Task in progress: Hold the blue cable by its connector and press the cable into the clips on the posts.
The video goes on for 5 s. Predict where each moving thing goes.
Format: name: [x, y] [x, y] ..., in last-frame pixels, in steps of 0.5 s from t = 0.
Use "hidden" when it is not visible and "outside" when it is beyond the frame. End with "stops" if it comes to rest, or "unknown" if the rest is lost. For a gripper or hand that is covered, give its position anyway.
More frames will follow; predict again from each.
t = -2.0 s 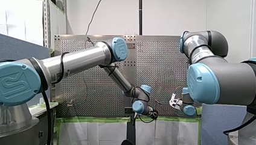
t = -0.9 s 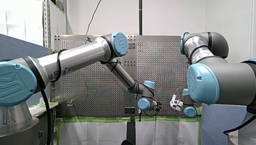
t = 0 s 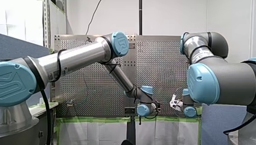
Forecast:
robot's left gripper: [159, 106] [158, 106] [158, 106] [158, 106] [157, 107] [157, 104] [149, 96] [143, 93] [138, 91] [135, 87] [129, 82]

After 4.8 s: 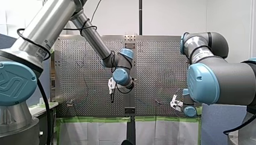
blue cable: [126, 90] [127, 89] [127, 89] [128, 88] [130, 87] [131, 86] stops
robot's left gripper: [131, 85] [127, 79] [125, 73] [120, 67] [117, 72] [120, 78] [121, 84] stops
robot's right gripper: [179, 104] [179, 103] [181, 97] [180, 88] [177, 81] [175, 74] stops

